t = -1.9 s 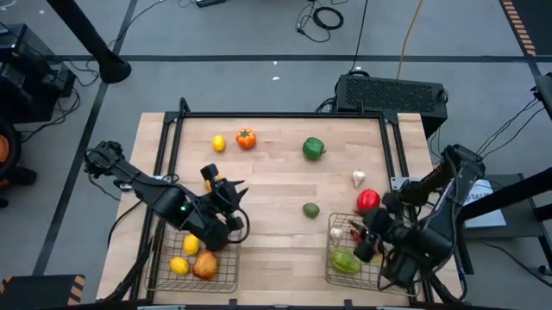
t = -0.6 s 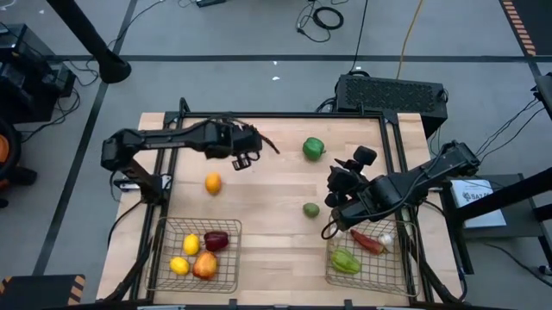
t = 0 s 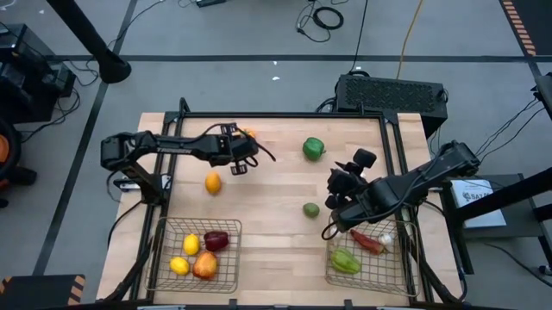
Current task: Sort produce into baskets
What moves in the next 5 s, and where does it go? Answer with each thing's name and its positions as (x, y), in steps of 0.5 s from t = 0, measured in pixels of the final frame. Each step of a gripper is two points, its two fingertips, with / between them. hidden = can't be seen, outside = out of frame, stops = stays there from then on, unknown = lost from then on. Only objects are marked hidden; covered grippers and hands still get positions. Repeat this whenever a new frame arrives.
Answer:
robot's left gripper: (240, 142)/(241, 147) (244, 139)/(245, 144) (240, 133)/(240, 139) (239, 134)/(239, 140) (240, 131)/(240, 137) (240, 130)/(240, 135) (241, 128)/(241, 134) (242, 129)/(241, 133) (241, 133)/(241, 133) (243, 130)/(243, 131) (238, 127)/(240, 135)

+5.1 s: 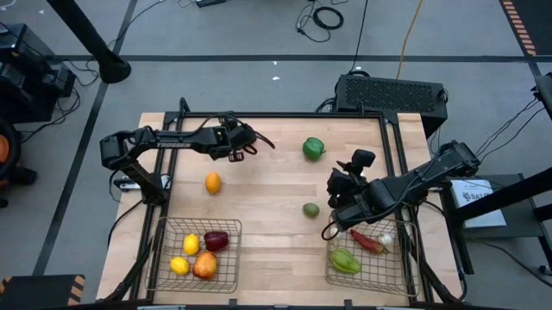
robot's left gripper: (235, 126)/(237, 134) (238, 125)/(239, 134) (240, 127)/(241, 136) (240, 127)/(241, 136) (239, 126)/(239, 135) (239, 126)/(240, 134) (238, 126)/(238, 134) (238, 129)/(238, 135) (241, 127)/(241, 132) (248, 125)/(248, 129) (248, 123)/(248, 127)

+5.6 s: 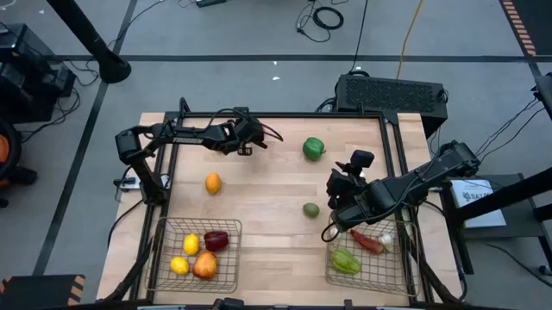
robot's left gripper: (249, 122)/(249, 127) (250, 125)/(250, 131) (249, 126)/(249, 133) (251, 122)/(251, 129) (251, 122)/(250, 129) (250, 123)/(249, 128) (249, 122)/(249, 126) (251, 125)/(250, 128) (253, 126)/(253, 128) (258, 114)/(258, 117) (240, 131)/(242, 134)
robot's right gripper: (334, 168)/(336, 162) (334, 168)/(336, 162) (334, 168)/(336, 162) (334, 168)/(336, 162) (334, 168)/(336, 162) (334, 168)/(336, 162) (334, 168)/(336, 162) (334, 168)/(336, 162) (333, 168)/(336, 162) (330, 169)/(333, 164) (305, 145)/(307, 143)

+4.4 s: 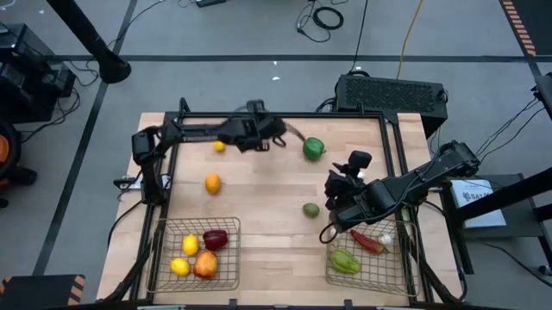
red-orange tomato: hidden (260, 125) (260, 125) (260, 125) (260, 126) (255, 134) (247, 140) (242, 143) stops
robot's left gripper: (261, 115)/(262, 118) (244, 126)/(245, 130) (231, 158)/(233, 161) (230, 174)/(231, 177) (229, 179)/(231, 183) (229, 183)/(230, 186) (229, 183)/(231, 187) (230, 177)/(232, 181) (229, 169)/(230, 173) stops
robot's right gripper: (331, 169)/(334, 163) (316, 153)/(319, 149) (279, 110)/(279, 110) (268, 111)/(268, 111) (259, 109)/(259, 109) (258, 122)/(258, 122) (253, 116)/(253, 116) (247, 128)/(247, 128) (246, 130)/(246, 130) (244, 138)/(244, 138) (244, 138)/(244, 138)

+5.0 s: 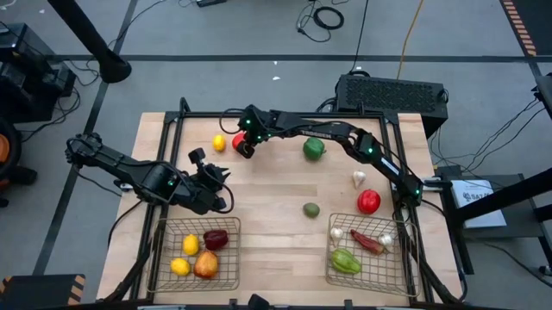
red-orange tomato: (241, 142) (240, 145) (237, 148) (235, 150) (235, 149) (236, 148) (236, 150) (236, 152) (241, 168) (246, 181) hidden
robot's left gripper: (228, 169)/(230, 173) (229, 171)/(230, 175) (229, 176)/(230, 179) (227, 176)/(229, 180) (220, 163)/(222, 167) (221, 164)/(223, 167) (222, 166)/(224, 169) (223, 167)/(224, 171) (223, 170)/(225, 174) (223, 176)/(224, 179) (220, 181)/(221, 185)
robot's right gripper: (244, 138)/(244, 138) (244, 145)/(244, 145) (254, 170)/(254, 170) (242, 142)/(242, 142) (235, 141)/(235, 140) (236, 142)/(238, 138) (232, 142)/(234, 139) (235, 149)/(237, 145) (241, 168)/(243, 164) (249, 184)/(250, 180) (250, 185)/(250, 180)

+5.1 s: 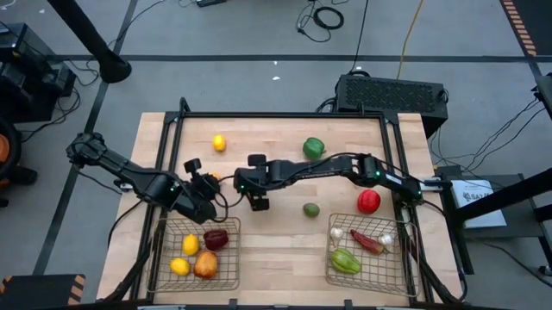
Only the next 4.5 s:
robot's right gripper: (251, 186)/(251, 180) (277, 197)/(275, 186) (262, 193)/(261, 183) (250, 185)/(249, 177) (246, 183)/(244, 176) stops

